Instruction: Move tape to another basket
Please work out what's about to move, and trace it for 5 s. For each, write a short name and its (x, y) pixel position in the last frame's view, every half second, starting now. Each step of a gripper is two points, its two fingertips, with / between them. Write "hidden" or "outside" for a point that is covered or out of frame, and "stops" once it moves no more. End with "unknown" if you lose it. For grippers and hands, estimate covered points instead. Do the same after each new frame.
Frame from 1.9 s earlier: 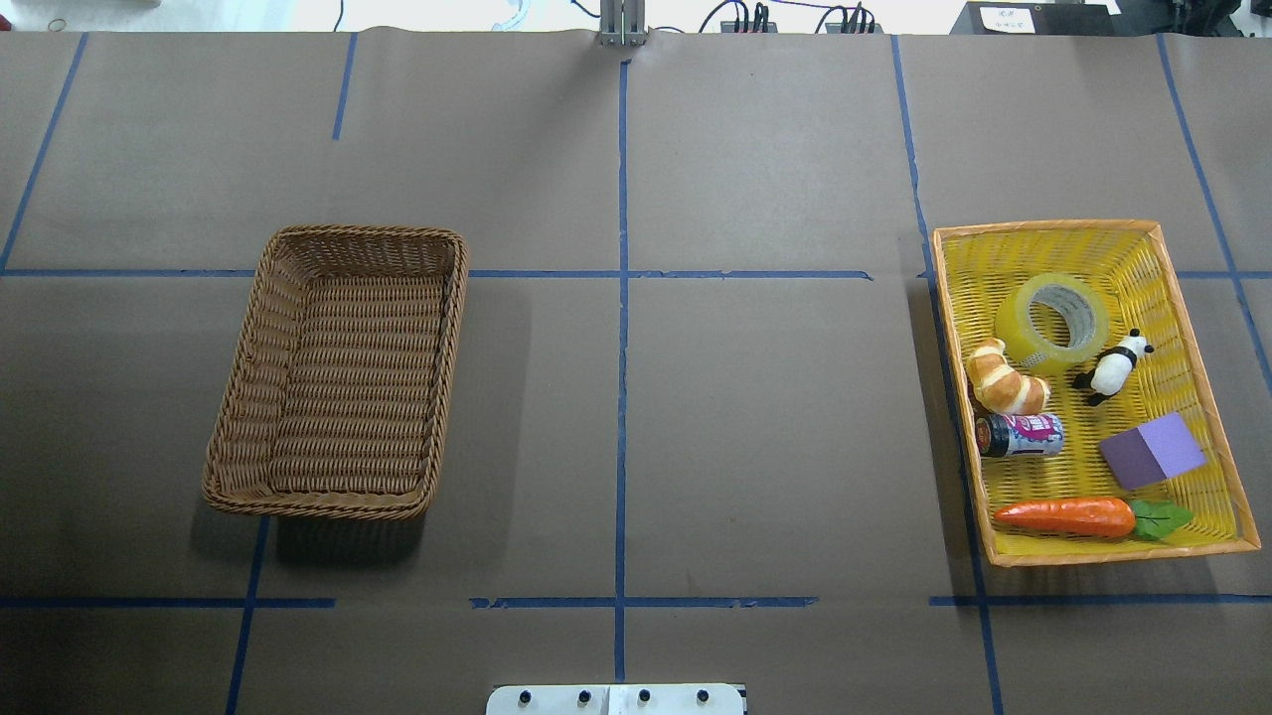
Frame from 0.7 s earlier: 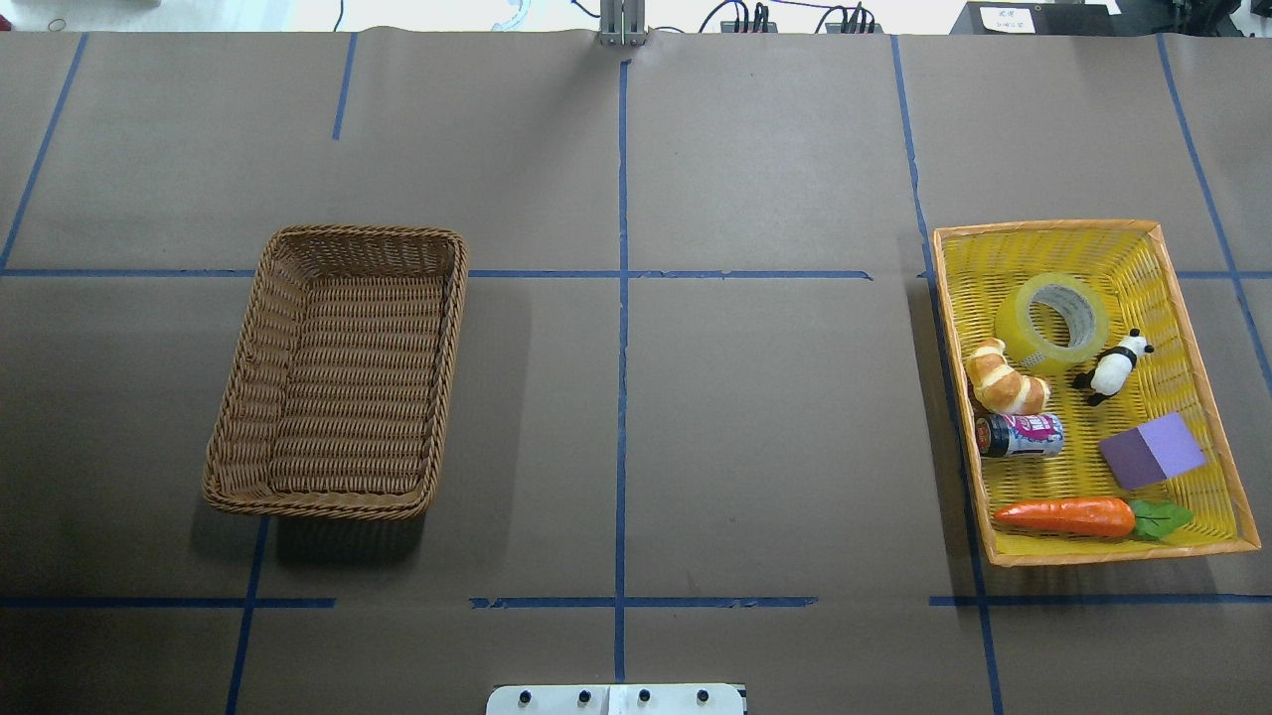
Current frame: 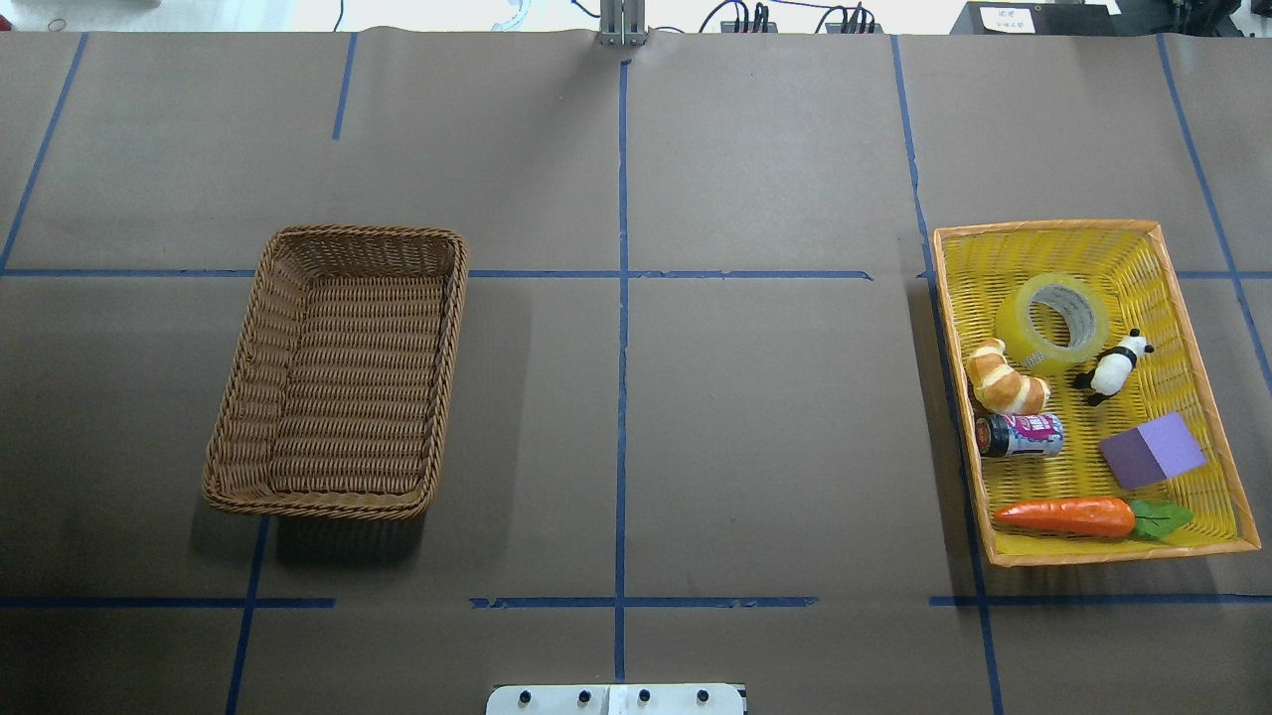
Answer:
yellow tape roll: (1053, 322) (1053, 322) (1053, 322) (1053, 322) (1053, 322) (1053, 321) (1054, 313) (1055, 306) (1056, 284) (1027, 226) (939, 198)
robot's right gripper: outside outside (1162, 238)/(1235, 226) (1074, 272)/(1146, 256) (1048, 295)/(1116, 276) (1044, 318)/(1109, 300) (1045, 326)/(1110, 308) (1059, 324)/(1093, 314) (1083, 282)/(1098, 278) (1054, 224)/(1069, 223) (961, 206)/(975, 208)

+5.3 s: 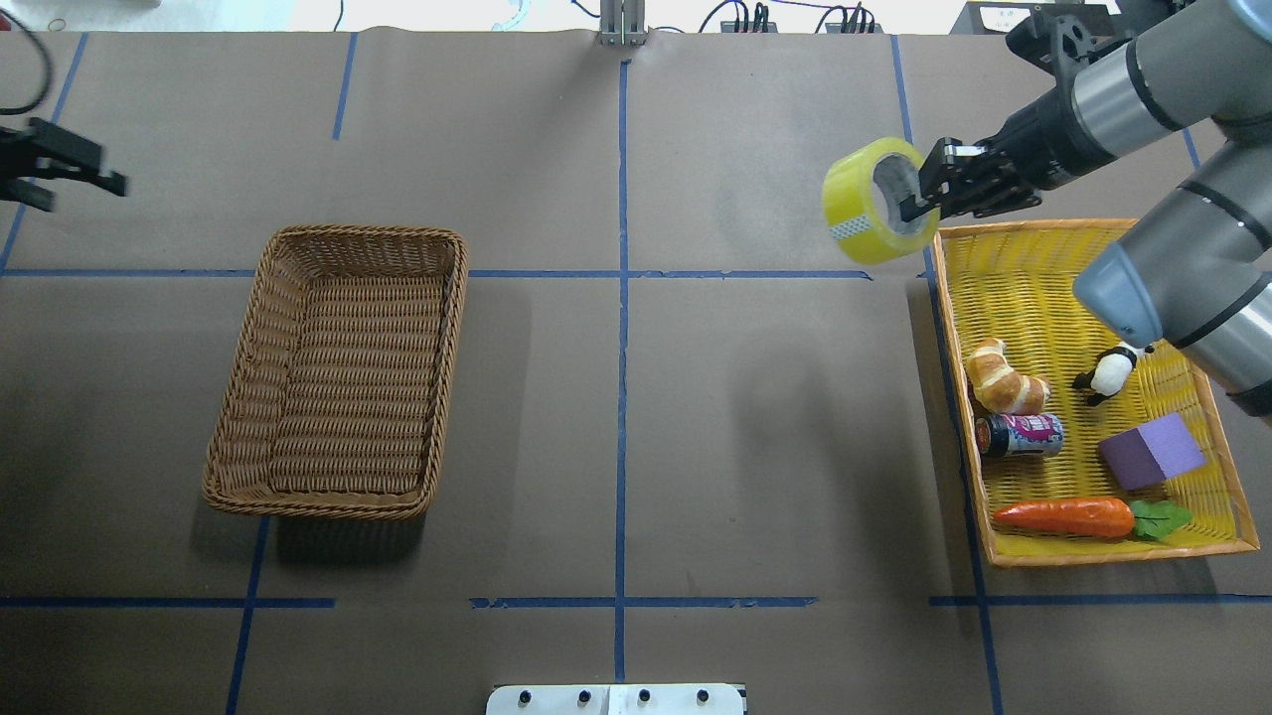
yellow tape roll: (878, 201) (781, 238) (714, 273) (681, 313) (638, 385) (615, 431) (609, 444) (603, 450) (601, 457) stops
robot's left gripper: (64, 205)/(131, 190) (260, 220)/(316, 179) (340, 258)/(383, 187) (403, 273)/(414, 173) (490, 334)/(487, 222) (547, 377)/(546, 263) (582, 410)/(584, 296) (605, 430)/(609, 316) (611, 430)/(616, 319) (640, 421)/(643, 387) (638, 419)/(640, 393)
robot's right gripper: (898, 217)/(912, 222) (787, 265)/(798, 274) (728, 299)/(736, 311) (693, 335)/(699, 348) (646, 420)/(652, 431) (630, 457)/(638, 467) (625, 468)/(632, 479) (615, 477)/(622, 487) (614, 478)/(622, 488) (617, 465)/(639, 498) (628, 456)/(656, 502)

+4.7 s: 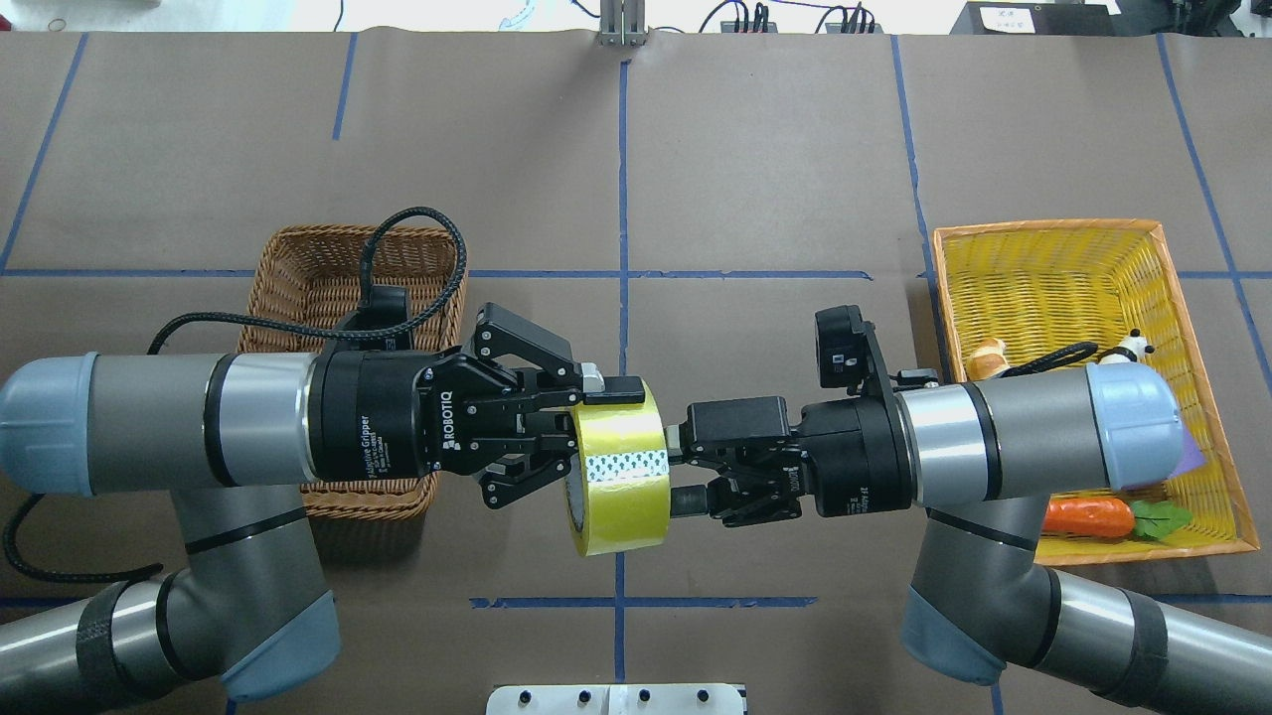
yellow tape roll: (618, 469) (599, 458) (549, 431) (508, 392) (449, 351) (411, 344) (365, 333) (333, 328) (339, 334) (384, 342) (384, 342)
robot's left gripper: (640, 419)/(643, 392) (633, 416)/(634, 389) (572, 385)/(573, 358) (531, 349)/(532, 323) (481, 311)/(488, 289) (452, 313)/(464, 297) (407, 312)/(422, 303) (369, 314)/(386, 308) (367, 327)/(386, 323) (312, 330)/(380, 320) (213, 295)/(291, 295)
robot's right gripper: (625, 456)/(654, 502) (631, 454)/(658, 501) (665, 459)/(686, 504) (675, 407)/(702, 455) (709, 313)/(759, 350) (795, 248)/(858, 266) (914, 229)/(986, 221) (1080, 198)/(1154, 169) (1185, 182)/(1254, 154) (1226, 183)/outside outside

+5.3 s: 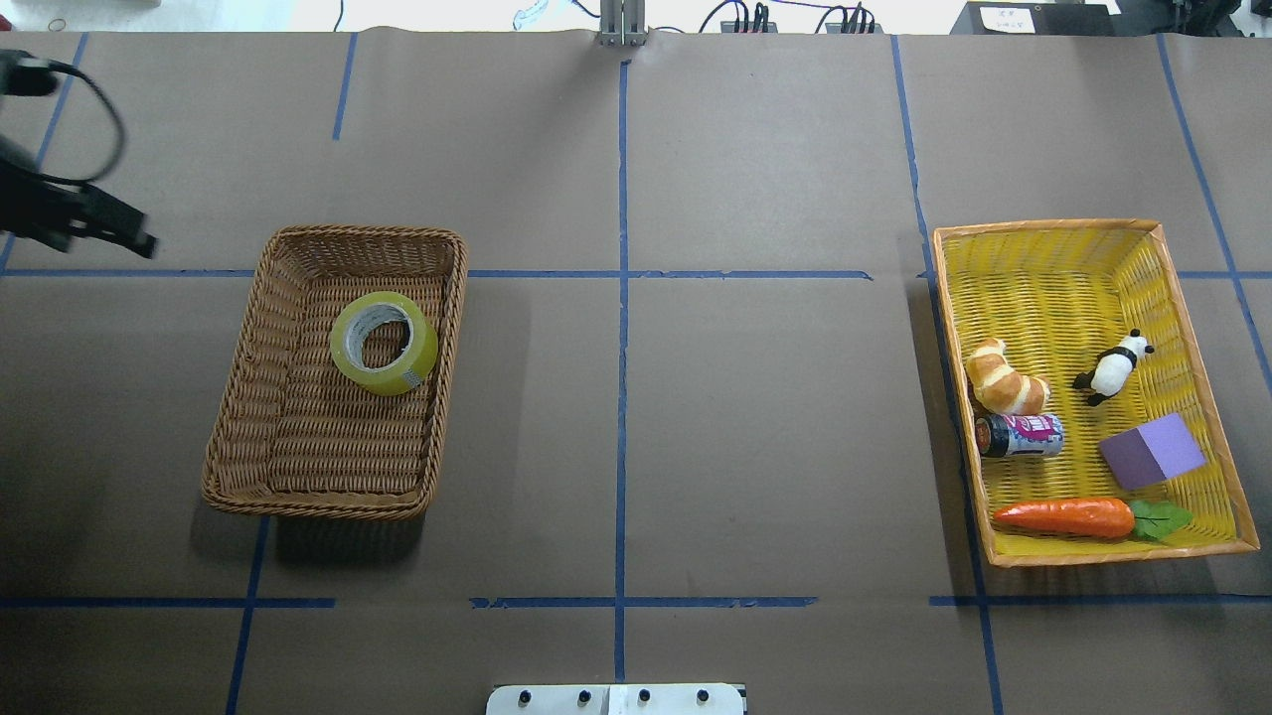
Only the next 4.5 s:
robot's left gripper: (80, 247)/(157, 253) outside outside outside outside stops

